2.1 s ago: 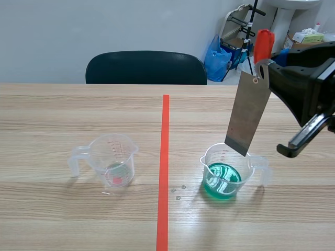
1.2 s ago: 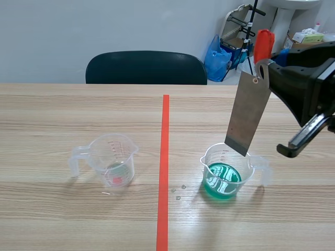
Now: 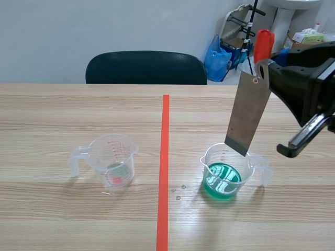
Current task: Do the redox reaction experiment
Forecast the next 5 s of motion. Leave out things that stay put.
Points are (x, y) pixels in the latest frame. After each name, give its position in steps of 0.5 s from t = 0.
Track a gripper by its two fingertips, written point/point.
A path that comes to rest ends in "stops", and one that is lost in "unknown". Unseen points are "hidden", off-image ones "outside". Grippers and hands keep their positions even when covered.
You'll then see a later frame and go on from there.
robot's left gripper: outside outside (29, 180)/(29, 180) (136, 140)/(136, 140) (194, 139)/(194, 139) (201, 123)/(201, 123) (201, 122)/(201, 122) (200, 123)/(200, 123) (149, 127)/(149, 127) outside outside

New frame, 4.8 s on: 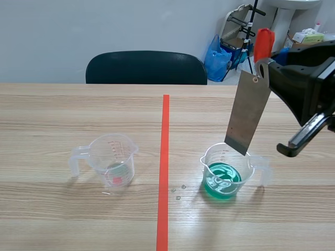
metal plate with red handle: (250, 98) (250, 98) (250, 98) (250, 98) (250, 98) (250, 98) (250, 98) (250, 98) (250, 98) (250, 98) (234, 96)
robot's right gripper: (265, 61)/(266, 59) (265, 61)/(266, 59) (265, 61)/(266, 59) (265, 61)/(266, 59) (265, 60)/(266, 59) (265, 60)/(266, 59) (265, 60)/(266, 59) (265, 60)/(266, 59) (265, 60)/(266, 59) (265, 60)/(266, 59) (254, 56)/(256, 54)

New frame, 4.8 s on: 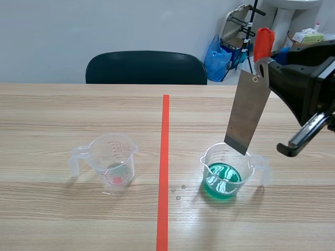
metal plate with red handle: (250, 98) (209, 93) (168, 88) (126, 83) (114, 88) (102, 93) (93, 97) stops
robot's right gripper: (265, 60)/(266, 59) (229, 49)/(230, 47) (161, 32)/(162, 30) (126, 45)/(127, 44) (89, 58)/(90, 57) (80, 57)/(81, 56) (83, 60)/(85, 59) stops

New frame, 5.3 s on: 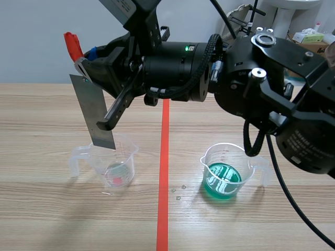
metal plate with red handle: (93, 97) (92, 97) (92, 96) (100, 105) (103, 120) (106, 130) (108, 136) (111, 142) (103, 164) (103, 168) (103, 168)
robot's right gripper: (83, 60)/(85, 59) (83, 60)/(85, 59) (82, 58)/(83, 57) (96, 74)/(97, 73) (97, 92)/(98, 91) (97, 112)/(98, 110) (102, 119)/(102, 118) (104, 122)/(105, 118) (93, 158)/(110, 108) stops

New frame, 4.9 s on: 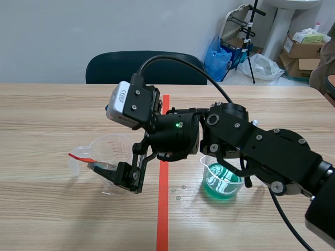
robot's right gripper: (93, 159)/(110, 108) (93, 159)/(110, 108) (93, 159)/(110, 108) (93, 159)/(110, 108) (93, 159)/(110, 108) (93, 159)/(110, 108) (92, 168)/(110, 117) (90, 194)/(112, 132) (137, 167)/(174, 116) (202, 150)/(246, 109) (230, 137)/(280, 100)

